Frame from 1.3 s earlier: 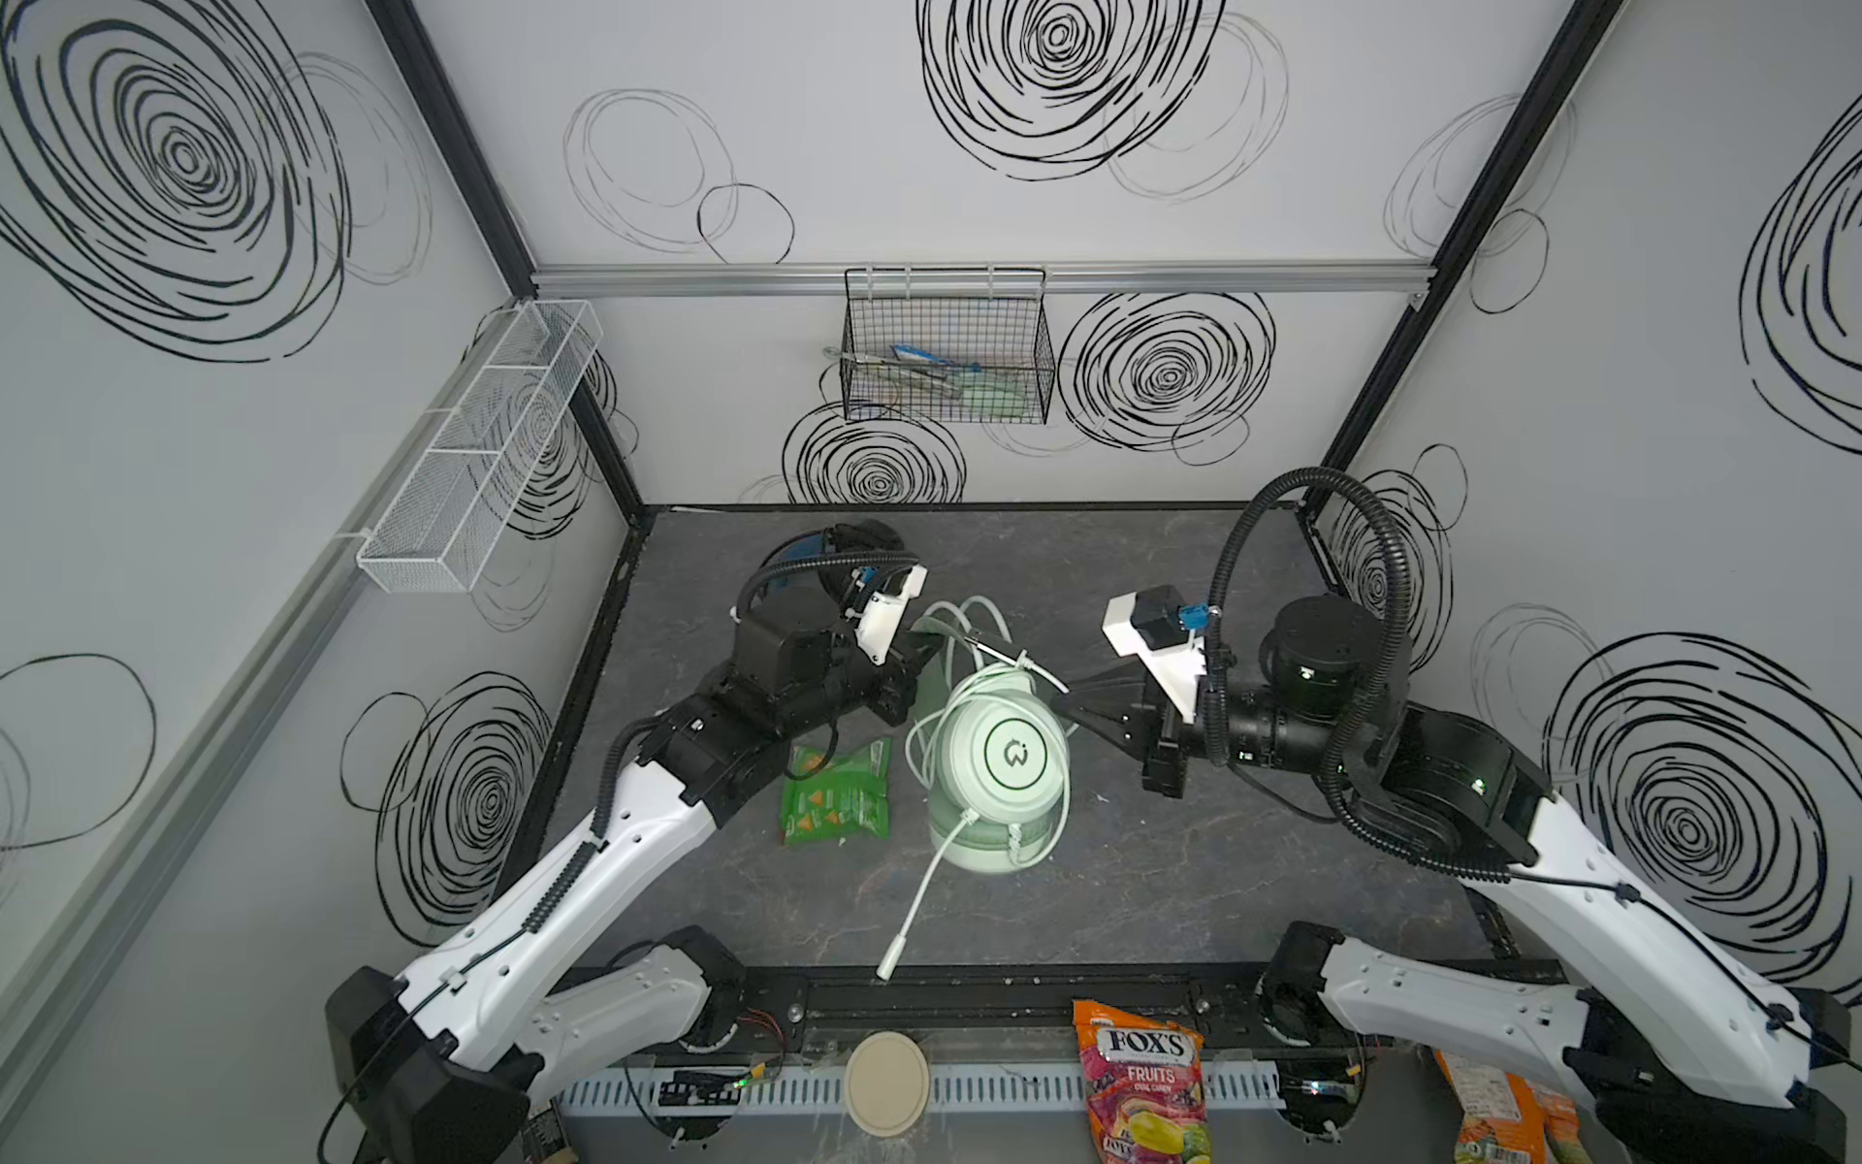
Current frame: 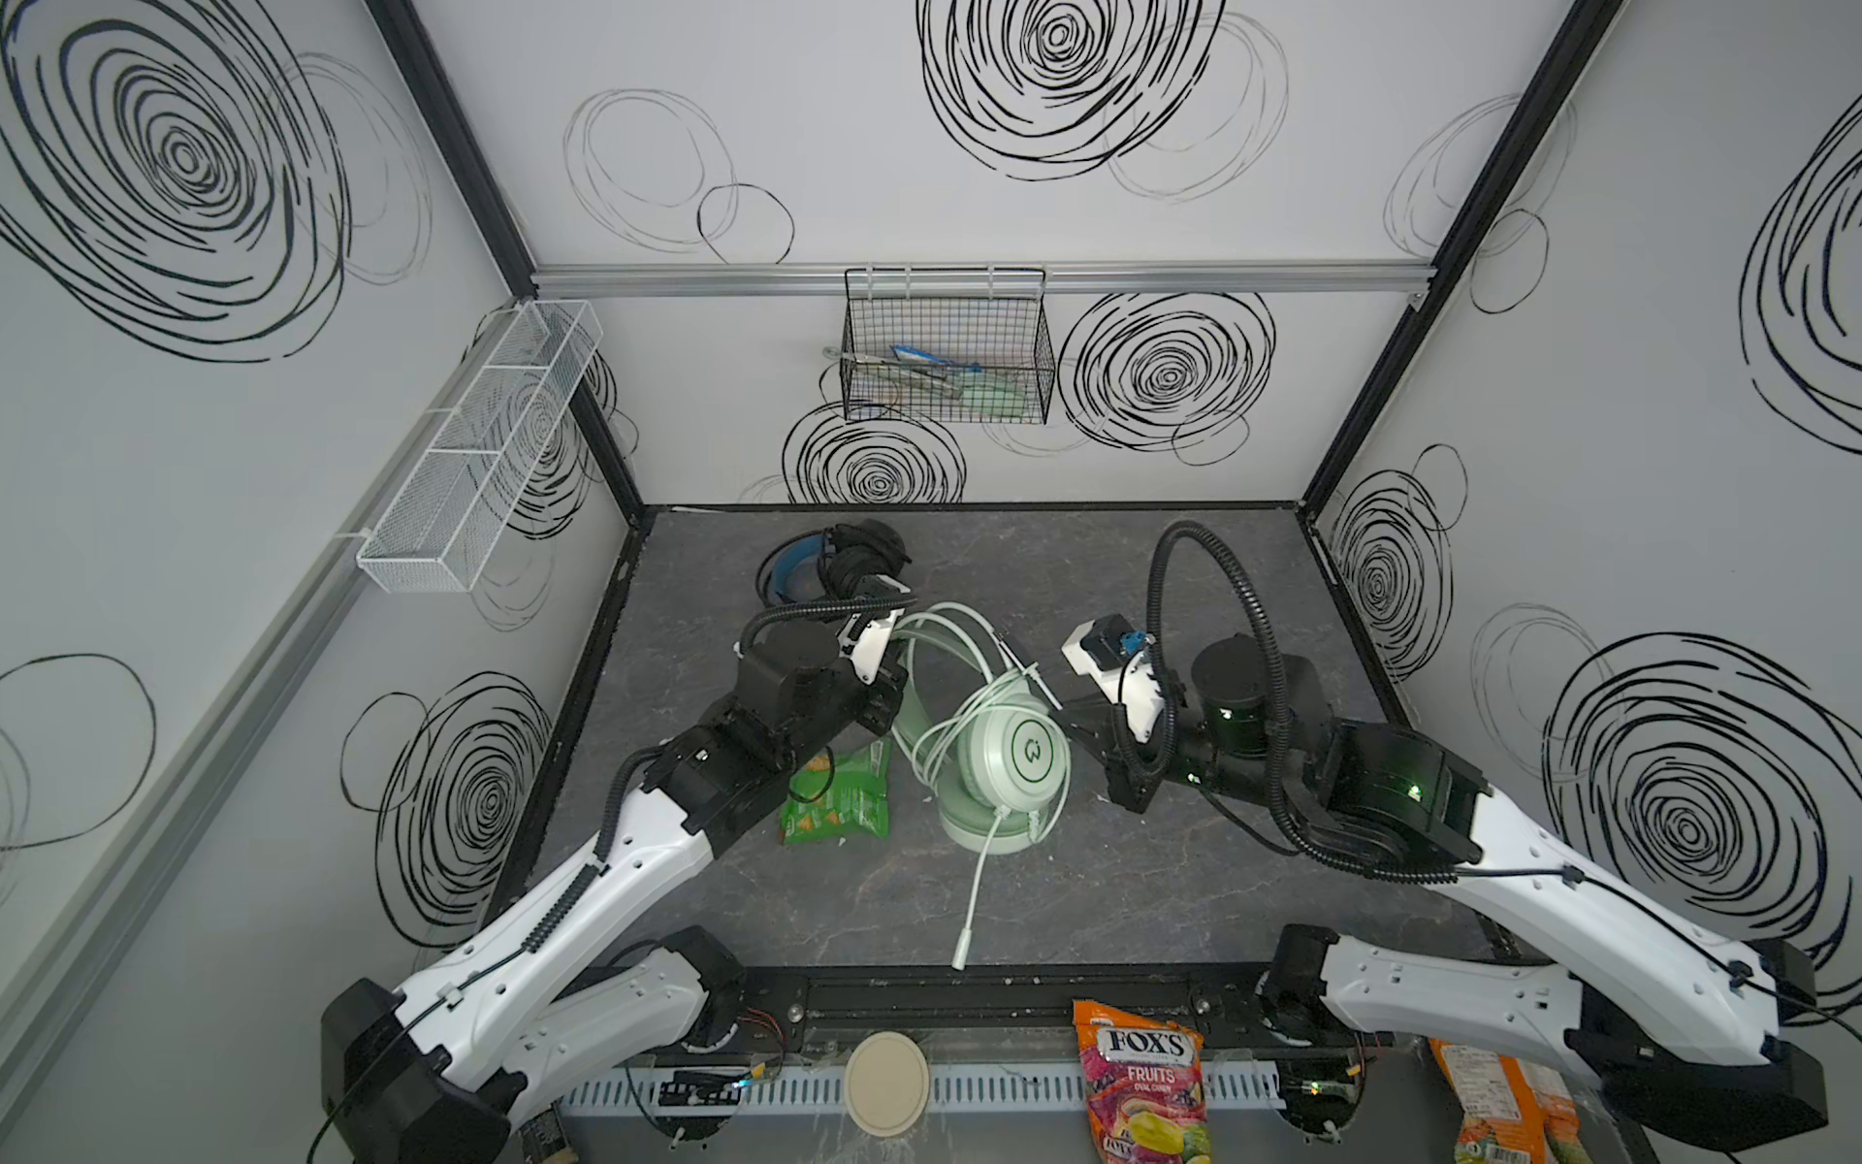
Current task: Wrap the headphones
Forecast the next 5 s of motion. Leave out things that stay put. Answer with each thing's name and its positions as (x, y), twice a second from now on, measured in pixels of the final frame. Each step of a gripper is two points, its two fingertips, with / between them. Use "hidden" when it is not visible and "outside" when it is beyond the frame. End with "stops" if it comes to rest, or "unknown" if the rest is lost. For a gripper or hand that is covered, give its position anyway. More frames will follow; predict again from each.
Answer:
mint green headphones: (983, 733) (992, 754) (1014, 755) (1021, 713) (1010, 649) (1010, 588) stops
robot's left gripper: (904, 640)/(906, 641) (924, 651)/(926, 653) (928, 666)/(930, 667) (947, 663)/(949, 665) (931, 609)/(933, 610) (930, 573)/(932, 573) (924, 576)/(926, 576) (914, 575)/(954, 577) (890, 513)/(956, 517) (826, 650)/(900, 658) (703, 693)/(775, 674)
robot's right gripper: (1052, 717)/(1052, 716) (1063, 742)/(1064, 742) (1081, 707)/(1082, 706) (1059, 646)/(1061, 644) (1043, 578)/(1047, 576) (1039, 494)/(1045, 493) (1070, 434)/(1106, 437) (1108, 403)/(1151, 410) (1158, 431)/(1233, 444) (1292, 664)/(1365, 703) (1241, 680)/(1312, 703)

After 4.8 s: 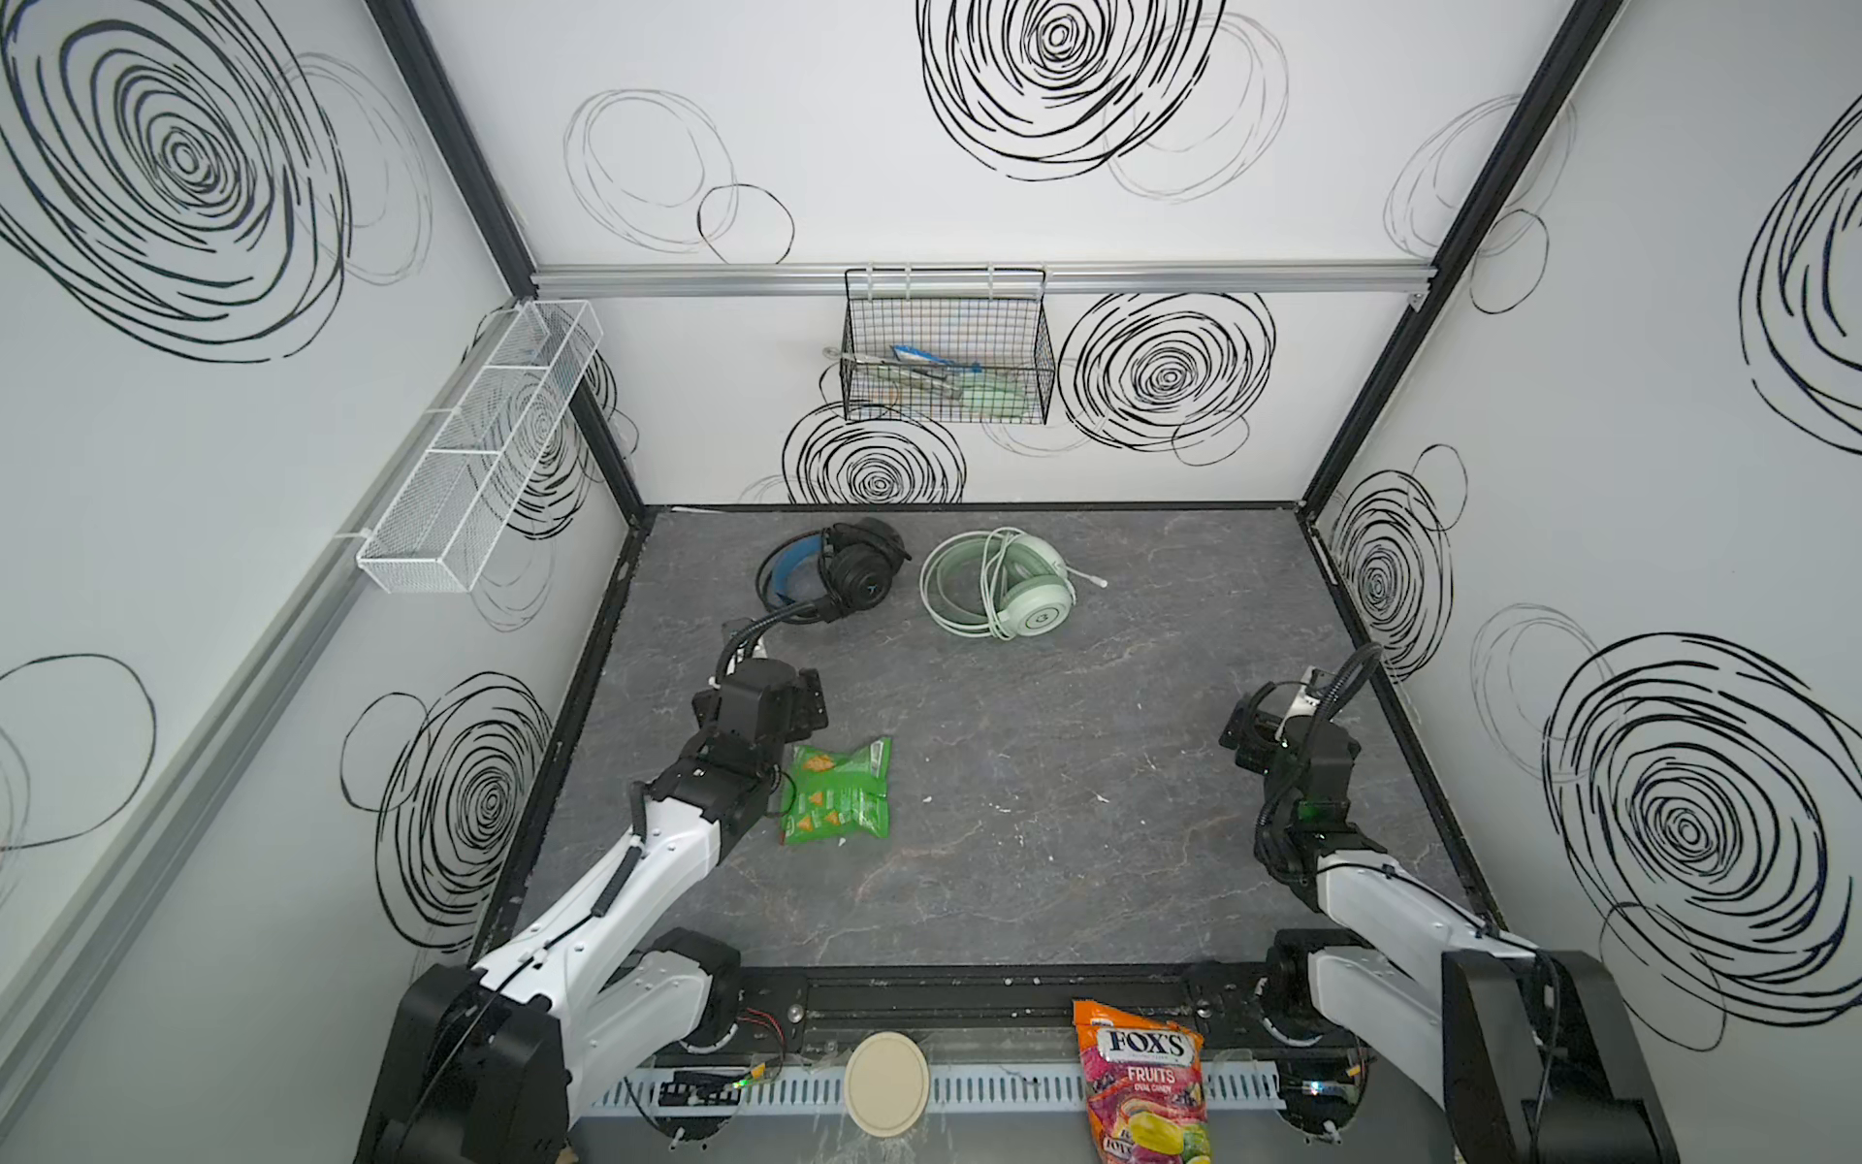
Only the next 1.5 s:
robot's left gripper: (731, 690)/(803, 675) (686, 692)/(757, 671) (706, 672)/(776, 661) unknown
robot's right gripper: (1249, 695)/(1322, 719) (1225, 657)/(1294, 674) (1218, 652)/(1286, 665) unknown

